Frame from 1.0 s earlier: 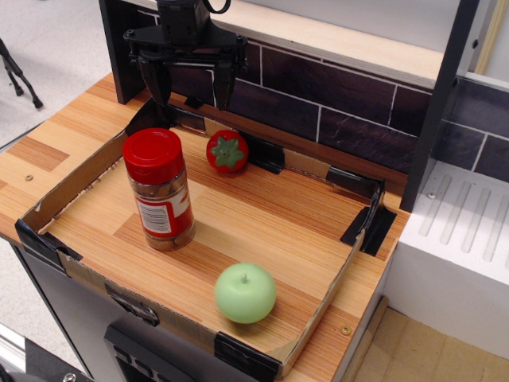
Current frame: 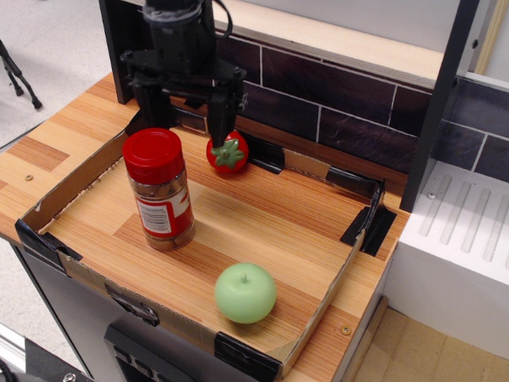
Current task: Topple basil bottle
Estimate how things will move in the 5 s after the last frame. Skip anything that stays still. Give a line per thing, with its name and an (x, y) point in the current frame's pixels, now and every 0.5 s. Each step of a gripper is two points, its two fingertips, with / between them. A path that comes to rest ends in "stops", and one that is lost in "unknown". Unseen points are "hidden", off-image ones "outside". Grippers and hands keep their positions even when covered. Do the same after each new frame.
basil bottle with red cap: (160, 190) (160, 190) (159, 190) (155, 190) (148, 191) (147, 191) (146, 191) (160, 194) (161, 223) (195, 230) (218, 242)
black robot gripper: (156, 132)/(218, 146) (141, 136)/(197, 155) (130, 147)/(182, 173) (123, 151)/(174, 176) (114, 154)/(159, 182) (119, 152)/(158, 184) (124, 151)/(157, 185) (156, 149)/(196, 189) (181, 171)/(222, 216) (214, 183)/(257, 224) (230, 194)/(278, 225)

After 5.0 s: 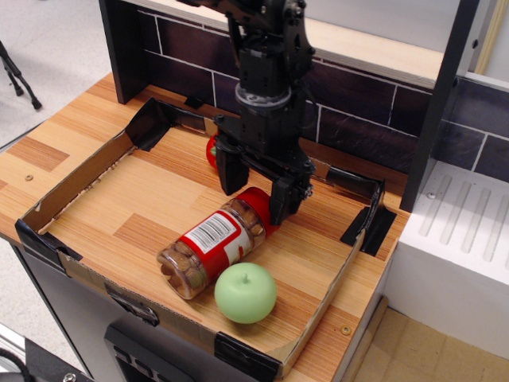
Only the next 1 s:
black robot gripper: (230, 194)/(278, 225) (227, 175)/(279, 202) (224, 155)/(280, 178)

